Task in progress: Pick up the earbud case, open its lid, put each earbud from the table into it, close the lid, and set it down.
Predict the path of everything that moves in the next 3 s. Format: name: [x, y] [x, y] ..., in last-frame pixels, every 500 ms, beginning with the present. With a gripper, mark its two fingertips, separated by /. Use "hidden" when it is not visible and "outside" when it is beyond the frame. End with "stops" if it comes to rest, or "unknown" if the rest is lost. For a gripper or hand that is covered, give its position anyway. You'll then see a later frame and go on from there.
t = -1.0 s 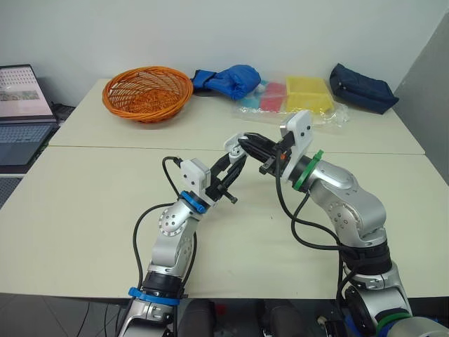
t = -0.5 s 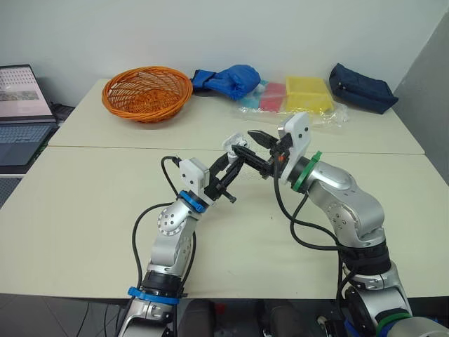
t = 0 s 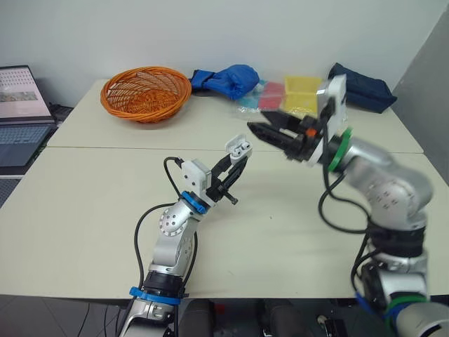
white earbud case: [239, 148] [242, 150] [246, 153] [249, 155] [245, 176] [241, 197] [236, 199]
left gripper: [234, 153]/[248, 157] [236, 154]/[250, 158] [239, 154]/[253, 159] [242, 155]/[255, 160] [242, 176]/[250, 179] [243, 196]/[246, 199] [211, 197]/[216, 199]
right gripper: [247, 124]/[260, 112] [248, 128]/[258, 119] [250, 131]/[256, 126] [251, 135]/[253, 133] [265, 180]/[269, 162] [279, 226]/[284, 191] [284, 218]/[290, 184]

